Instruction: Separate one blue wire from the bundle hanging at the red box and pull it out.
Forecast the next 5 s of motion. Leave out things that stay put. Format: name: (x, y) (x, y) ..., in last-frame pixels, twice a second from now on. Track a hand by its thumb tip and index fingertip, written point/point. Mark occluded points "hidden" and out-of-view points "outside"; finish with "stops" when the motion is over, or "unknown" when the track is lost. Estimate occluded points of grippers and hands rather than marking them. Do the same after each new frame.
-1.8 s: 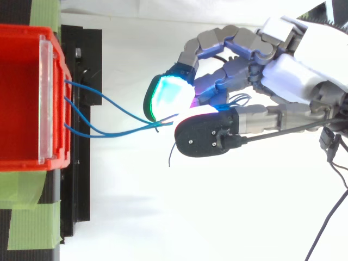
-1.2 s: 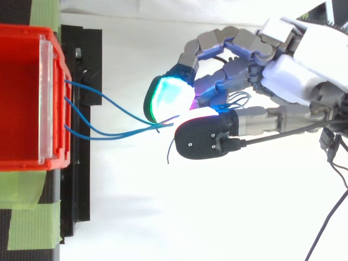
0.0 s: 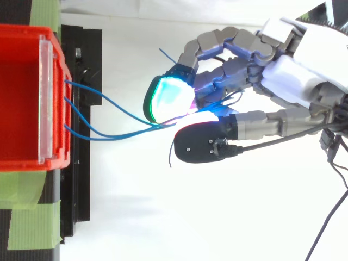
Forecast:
robot hand: (176, 134)/(164, 119) (178, 126)/(164, 119) (179, 127)/(164, 119) (179, 132)/(164, 119) (177, 129)/(165, 119) (177, 126)/(165, 119) (177, 126)/(165, 119) (177, 126)/(165, 119) (177, 126)/(165, 119) (178, 128)/(166, 119) (180, 131)/(167, 119)

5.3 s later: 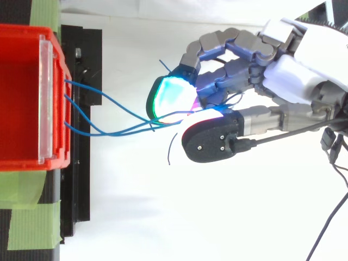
blue wire: (167, 115) (167, 115) (166, 115) (166, 114) (166, 114) (166, 114) (167, 114) (167, 115) (167, 118) (166, 121) (162, 143)
blue wire: (167, 125) (167, 125) (167, 123) (166, 122) (167, 123) (167, 123) (167, 123) (165, 124) (155, 130) (144, 136) (142, 133)
blue wire: (163, 126) (163, 126) (162, 125) (162, 125) (163, 125) (163, 124) (163, 124) (161, 125) (147, 131) (133, 137) (131, 136)
robot hand: (181, 133)/(167, 119) (179, 130)/(167, 119) (178, 130)/(167, 118) (180, 132)/(167, 117) (181, 127)/(167, 117) (180, 118)/(167, 117) (180, 118)/(167, 117) (180, 118)/(168, 117) (181, 121)/(170, 120) (182, 123)/(171, 122) (187, 144)/(178, 140)

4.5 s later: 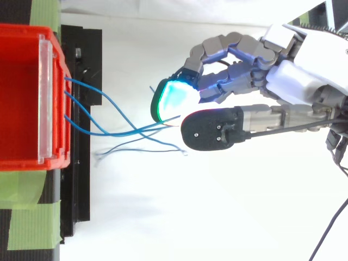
blue wire: (166, 121) (162, 143) (158, 165) (157, 183) (165, 183) (164, 187) (174, 181) (172, 189) (167, 198) (166, 201) (167, 201)
blue wire: (144, 136) (142, 133) (139, 130) (137, 127) stops
blue wire: (133, 137) (131, 136) (129, 135) (126, 135) (120, 135) (125, 134) (125, 133) (123, 132) (119, 133) stops
robot hand: (182, 123)/(171, 122) (187, 144)/(178, 140) (193, 164)/(184, 159) (200, 181)/(192, 174) (210, 182)/(202, 179) (212, 184)/(203, 181) (228, 180)/(217, 178) (228, 185)/(216, 183) (226, 192)/(209, 191) stops

